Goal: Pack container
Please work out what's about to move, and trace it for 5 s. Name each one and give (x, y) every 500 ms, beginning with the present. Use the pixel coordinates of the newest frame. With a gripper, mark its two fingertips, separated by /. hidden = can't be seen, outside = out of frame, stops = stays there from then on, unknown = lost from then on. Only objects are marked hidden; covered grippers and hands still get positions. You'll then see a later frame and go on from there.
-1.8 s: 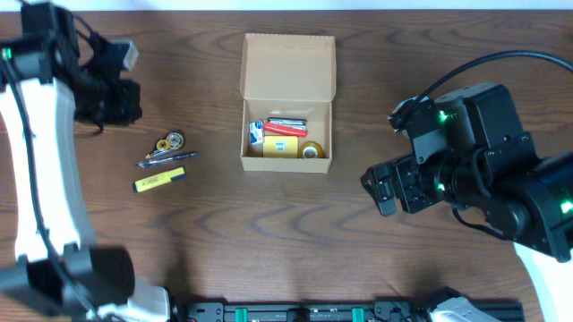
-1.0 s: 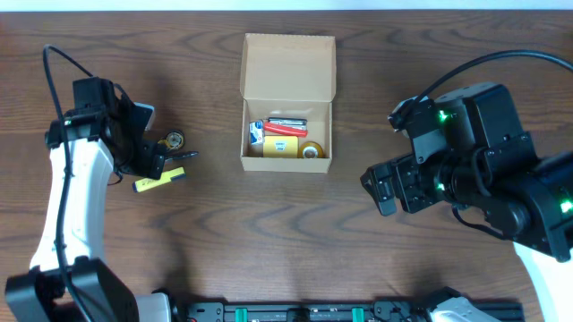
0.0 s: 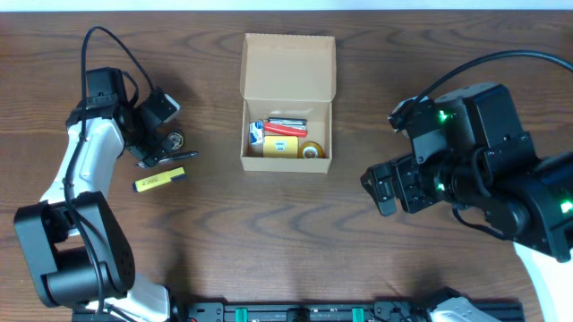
correction tape dispenser: (167, 143) (167, 143) (167, 143) (167, 143) (168, 144) (170, 144) (170, 144) hidden (186, 95) (237, 94) (263, 99)
robot's left gripper: (136, 121)/(165, 150) (150, 123)/(175, 154) (158, 123)/(180, 154) (159, 121)/(180, 150) (164, 131)/(180, 154) (166, 141)/(177, 156) (166, 141)/(173, 151) (161, 129)/(171, 137) (184, 87)/(196, 94) (237, 81)/(251, 86) (257, 90)/(271, 91)

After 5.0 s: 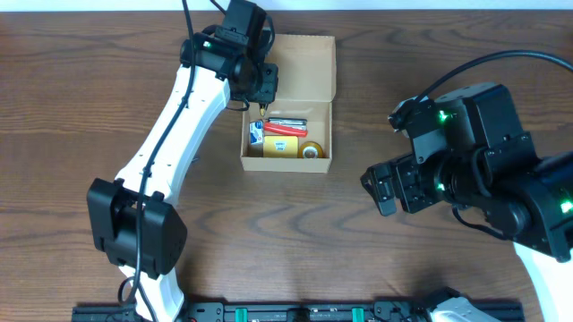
correction tape dispenser: (263, 99) (290, 112) (313, 127) (322, 138) stops
robot's left gripper: (257, 90)/(271, 91) (277, 95)/(291, 96) (306, 124)/(319, 125) (315, 136)/(328, 138) (314, 138)/(327, 139) (312, 136)/(326, 137) (304, 134)/(330, 136) (272, 95)/(296, 95) (208, 108)/(240, 114) (159, 138)/(193, 153) (172, 153)/(203, 172)
robot's right gripper: (363, 181)/(415, 160) (363, 181)/(415, 160) (363, 181)/(415, 160) (370, 198)/(422, 177) stops

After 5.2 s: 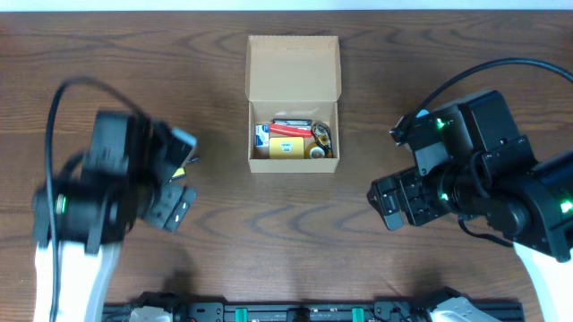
yellow highlighter: (159, 180) hidden hidden hidden (159, 180) (159, 180) (161, 181) (165, 186) (168, 189) (167, 183) (161, 148)
robot's left gripper: (142, 174)/(184, 199) (139, 187)/(180, 212) (165, 173)/(196, 198) (156, 176)/(186, 197) (149, 177)/(178, 196) (154, 179)/(183, 196) (156, 175)/(183, 192) (160, 178)/(179, 190) (163, 190)/(173, 197) (164, 186)/(169, 189) (161, 148)/(167, 151)

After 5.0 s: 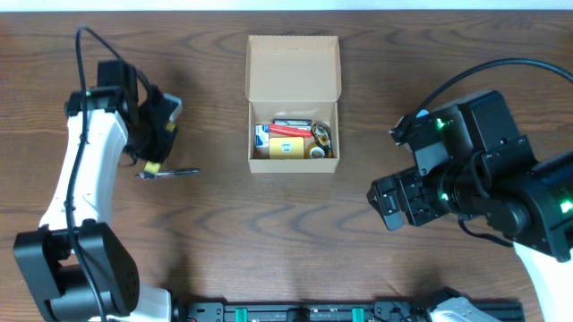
yellow highlighter: (161, 148) (227, 97) (248, 97) (261, 109) (265, 123) (268, 133) (267, 136) (266, 141) stops
robot's left gripper: (161, 148)/(167, 151) (224, 101)/(229, 105) (254, 99)/(260, 101) (262, 115)/(268, 115) (267, 132)/(273, 132) (266, 139)/(272, 139) (260, 135)/(274, 135) (263, 135)/(270, 135) (285, 123)/(286, 123) (289, 130)/(289, 130) (281, 131)/(282, 131)

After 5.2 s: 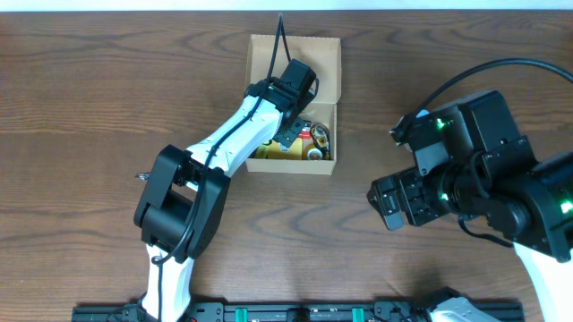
robot's left gripper: (279, 129)/(279, 129) (274, 123)/(275, 124) (288, 133)/(288, 133) (272, 129)/(273, 130) (266, 125)/(267, 126) (248, 74)/(249, 75) (178, 116)/(179, 116) (158, 163)/(166, 143) (156, 190)/(156, 169) (158, 189)/(159, 173) (166, 184)/(167, 178)

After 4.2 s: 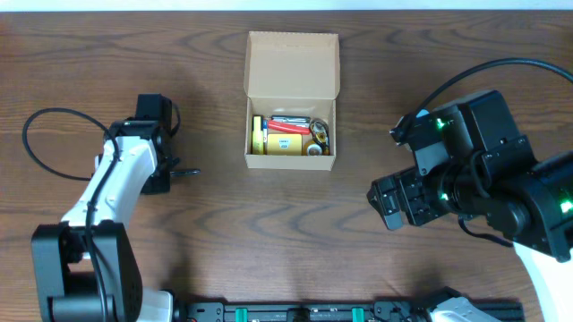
black pen: (168, 173) (169, 175) (170, 177) (164, 137) (155, 75) hidden hidden hidden (292, 125) (292, 127) (293, 130)
robot's left gripper: (152, 190)/(151, 169) (163, 189)/(164, 174) (167, 182)/(167, 180) (159, 146)/(159, 145) (185, 32)/(186, 32) (264, 47)/(265, 48) (288, 87)/(288, 88) (292, 110)/(291, 111) (292, 109)/(292, 110) (294, 103)/(291, 122) (298, 90)/(298, 90)

